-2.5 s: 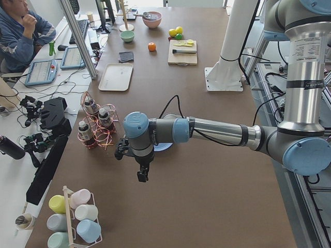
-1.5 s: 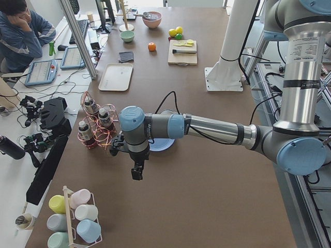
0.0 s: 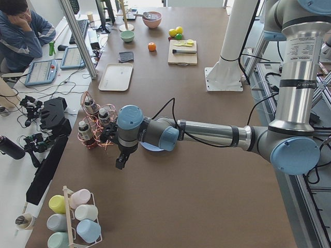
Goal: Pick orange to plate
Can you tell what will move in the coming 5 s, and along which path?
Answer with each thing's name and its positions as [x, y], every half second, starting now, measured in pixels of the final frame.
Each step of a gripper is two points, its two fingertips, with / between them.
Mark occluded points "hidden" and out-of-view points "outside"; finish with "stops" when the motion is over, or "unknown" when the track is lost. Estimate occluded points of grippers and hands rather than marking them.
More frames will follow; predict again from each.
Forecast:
blue plate: [157, 137] [157, 136] [157, 135] [157, 134] [158, 133] [157, 119] [152, 92] [151, 77] [154, 76] stops
robot's left gripper: [122, 166]/[132, 150] [129, 153]/[136, 139] [140, 154]/[145, 141] [146, 156]/[151, 145] [150, 151]/[150, 150] [149, 136]/[149, 136] [145, 104]/[145, 103] [151, 89]/[151, 88] [154, 86]/[154, 86] [151, 88]/[152, 81] [138, 101]/[140, 89]
robot's right gripper: [162, 4]/[160, 0] [157, 9]/[156, 5] [155, 16]/[155, 12] [155, 17]/[155, 13] [155, 17]/[155, 13] [155, 17]/[155, 13] [155, 17]/[155, 13] [155, 17]/[155, 13] [155, 17]/[155, 13] [154, 17]/[154, 14] [150, 26]/[151, 22]

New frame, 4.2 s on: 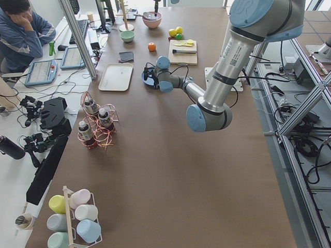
orange: [152, 47] [152, 47] [152, 47] [152, 47] [152, 47] [152, 47] [152, 47] [152, 51] [153, 56] [154, 61] [156, 67]
robot's left gripper: [154, 87]/[154, 85] [146, 91]/[147, 81] [132, 115]/[136, 102] [128, 151]/[135, 136] [135, 172]/[141, 155] [136, 174]/[142, 157] [136, 174]/[142, 157] [136, 174]/[142, 157] [139, 179]/[145, 161] [142, 181]/[147, 164] [143, 182]/[148, 164]
robot's right gripper: [155, 17]/[155, 13] [152, 20]/[152, 16] [149, 30]/[150, 26] [150, 37]/[151, 32] [151, 43]/[152, 37] [151, 48]/[151, 42] [151, 51]/[151, 45] [150, 51]/[150, 46] [148, 53]/[150, 48] [151, 67]/[154, 62] [152, 76]/[156, 71]

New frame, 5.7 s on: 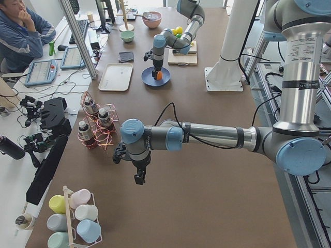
robot's left gripper: [143, 182]/[148, 164] [145, 183]/[149, 165] [147, 185]/[151, 167] [149, 186]/[153, 168] [149, 186]/[153, 168] [149, 186]/[153, 168] [147, 186]/[152, 167] stops
robot's right gripper: [154, 79]/[158, 73] [150, 75]/[154, 68] [138, 53]/[142, 47] [142, 27]/[143, 21] [154, 11]/[152, 7] [162, 7]/[161, 2] stops

